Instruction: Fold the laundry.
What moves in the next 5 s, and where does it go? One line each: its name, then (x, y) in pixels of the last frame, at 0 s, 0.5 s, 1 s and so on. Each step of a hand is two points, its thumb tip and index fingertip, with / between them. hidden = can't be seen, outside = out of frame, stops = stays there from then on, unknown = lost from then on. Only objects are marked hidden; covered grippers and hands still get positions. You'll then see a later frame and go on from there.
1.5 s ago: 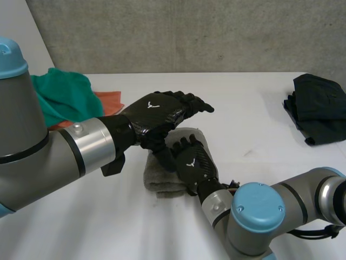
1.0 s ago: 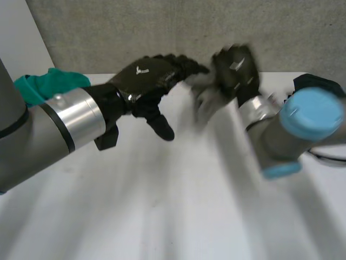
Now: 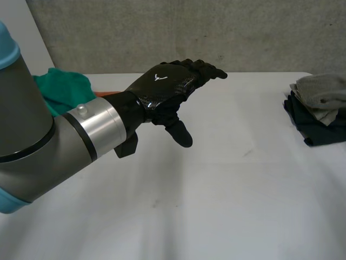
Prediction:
green towel: (57, 99) (77, 91) (97, 84) (118, 77) (158, 135) (189, 169) (189, 106) (189, 43) (170, 76) (178, 122) (180, 141)
left robot hand: (189, 144)/(226, 76) (166, 110)/(192, 53) (143, 75)/(159, 31) (120, 41)/(125, 8) (119, 96)/(129, 53) (118, 128)/(130, 81) (113, 67)/(121, 41) (107, 5)/(111, 2) (121, 99)/(130, 75) (102, 155)/(114, 127) (98, 173)/(110, 146)
right robot hand: outside outside outside (272, 136)/(258, 87) (244, 179)/(234, 129) (226, 195)/(221, 147) (253, 101)/(248, 75) (280, 6)/(275, 3) (259, 77)/(250, 57) (259, 128)/(251, 112) (259, 152)/(251, 137)

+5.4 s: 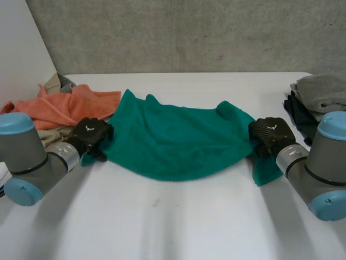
green towel: (181, 140) (192, 126) (195, 152) (176, 43) (192, 99) (199, 132) (195, 134) (201, 169) (204, 168) (203, 166) (197, 166)
left robot hand: (104, 159)/(111, 139) (84, 132)/(89, 120) (86, 146)/(93, 135) (64, 50)/(69, 38) (78, 94)/(84, 83) (86, 119)/(93, 109) (85, 124)/(91, 113) (70, 197)/(80, 189) (80, 167)/(88, 159) (88, 150)/(101, 122) (92, 158)/(111, 114)
right robot hand: (259, 153)/(250, 138) (280, 134)/(270, 118) (282, 135)/(271, 125) (288, 50)/(280, 34) (295, 120)/(288, 99) (294, 163)/(285, 138) (288, 156)/(278, 135) (324, 186)/(312, 173) (310, 158)/(308, 144) (305, 152)/(306, 130) (314, 168)/(309, 148)

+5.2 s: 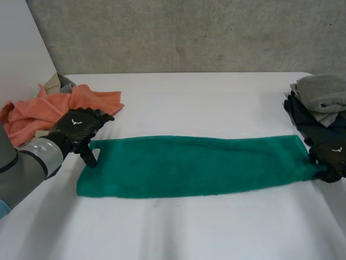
green towel: (195, 165) (246, 173) (222, 175) (201, 175) (186, 174) (186, 181) (185, 184) (183, 183) (230, 128) (288, 60) (326, 75)
left robot hand: (94, 165)/(114, 119) (91, 161)/(110, 112) (115, 165)/(137, 114) (128, 169)/(152, 116) (134, 169)/(157, 114) (161, 170)/(183, 114) (157, 209)/(173, 161) (172, 201)/(214, 145) (172, 165)/(213, 99) (169, 121)/(202, 46) (179, 128)/(214, 52)
right robot hand: (319, 176)/(311, 159) (341, 127)/(339, 111) (277, 165)/(261, 127) (221, 186)/(198, 145) (192, 181)/(173, 150) (214, 172)/(201, 120) (213, 195)/(200, 152) (191, 200)/(181, 168) (236, 133)/(231, 106) (297, 48)/(299, 24) outside

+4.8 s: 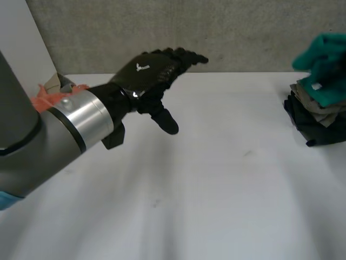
green towel: (327, 69) (325, 85) (323, 94) stops
orange towel: (57, 112) (57, 112) (69, 114) (99, 119) (130, 124) (153, 147) (159, 161) (159, 159) (169, 116) (182, 80) (186, 129)
left robot hand: (175, 132)/(207, 61) (186, 123)/(224, 40) (188, 113)/(224, 31) (177, 101)/(201, 41) (167, 89)/(177, 51) (146, 115)/(157, 69) (113, 149)/(127, 96) (118, 158)/(135, 111) (122, 96)/(134, 66) (118, 68)/(124, 48) (133, 156)/(142, 134)
right robot hand: outside outside outside outside (266, 132)/(254, 81) (261, 158)/(245, 110) (246, 185)/(230, 151) (245, 170)/(231, 147) (259, 99)/(249, 79) (264, 61)/(256, 41) (252, 128)/(244, 109)

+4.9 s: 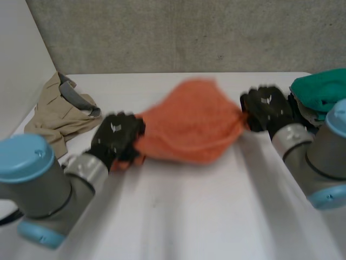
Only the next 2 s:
orange towel: (187, 126) (182, 143) (180, 153) stops
left robot hand: (134, 155)/(142, 133) (127, 163)/(140, 138) (120, 158)/(135, 133) (116, 155)/(126, 134) (115, 171)/(123, 155)
right robot hand: (251, 125)/(243, 106) (258, 141)/(248, 124) (263, 149)/(252, 134) stops

